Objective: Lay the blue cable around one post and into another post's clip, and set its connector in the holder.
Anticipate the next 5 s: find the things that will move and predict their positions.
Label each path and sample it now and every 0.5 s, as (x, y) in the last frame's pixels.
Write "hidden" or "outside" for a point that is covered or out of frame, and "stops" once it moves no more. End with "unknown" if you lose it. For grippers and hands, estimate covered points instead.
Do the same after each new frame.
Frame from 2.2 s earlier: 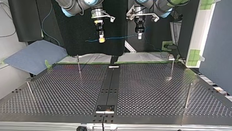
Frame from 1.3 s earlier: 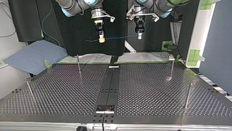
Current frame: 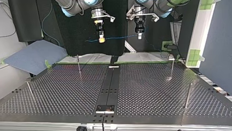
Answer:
blue cable: (130, 36) (130, 36) (131, 34) (132, 34) (132, 34) (133, 33) (135, 33) (136, 37) (139, 42) (143, 47) (148, 53)
robot's left gripper: (140, 38) (140, 38) (139, 37) (139, 37) (139, 37) (140, 35) (143, 33) (147, 40) (152, 44) (163, 50) (173, 57)
robot's right gripper: (102, 40) (102, 40) (104, 36) (105, 34) (105, 34) (105, 35) (111, 37) (108, 42) (109, 47) (110, 52) (113, 57)

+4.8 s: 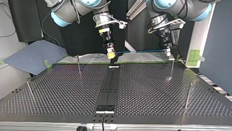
blue cable: (146, 51) (151, 56) (157, 64) (162, 70) (167, 77) (173, 83) (176, 86) (174, 87) (172, 87) (169, 87) (167, 86)
robot's left gripper: (168, 55) (180, 59) (190, 70) (209, 83) (227, 95) (227, 100) outside (228, 104) (221, 103) (213, 100) (206, 99)
robot's right gripper: (111, 54) (115, 60) (121, 66) (125, 73) (127, 79) (128, 80) (129, 82) (128, 85) (129, 84) (128, 83) (126, 82)

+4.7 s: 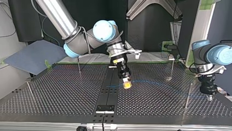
blue cable: (168, 86) (166, 86) (164, 85) (162, 84) (157, 84) (151, 83) (145, 83) (141, 81) (137, 79) (134, 72) (131, 70)
robot's left gripper: (210, 99) (206, 98) (199, 91) (194, 90) (192, 90) (192, 90) stops
robot's right gripper: (127, 83) (126, 81) (124, 79) (121, 73) (112, 71) (96, 70) (82, 68) (72, 64) (65, 55) (63, 44) (54, 45)

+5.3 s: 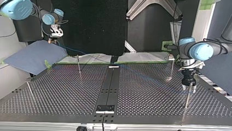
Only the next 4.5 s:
blue cable: (129, 69) (130, 66) (131, 64) (130, 65) (128, 66) (128, 67) (129, 67) stops
robot's left gripper: (190, 90) (190, 90) (190, 90) (189, 90) (187, 90) (186, 89) (182, 84) (177, 80) (178, 74) (180, 71)
robot's right gripper: (52, 41) (52, 37) (61, 42) (56, 49) (51, 52) (52, 52) (54, 52) (55, 52) stops

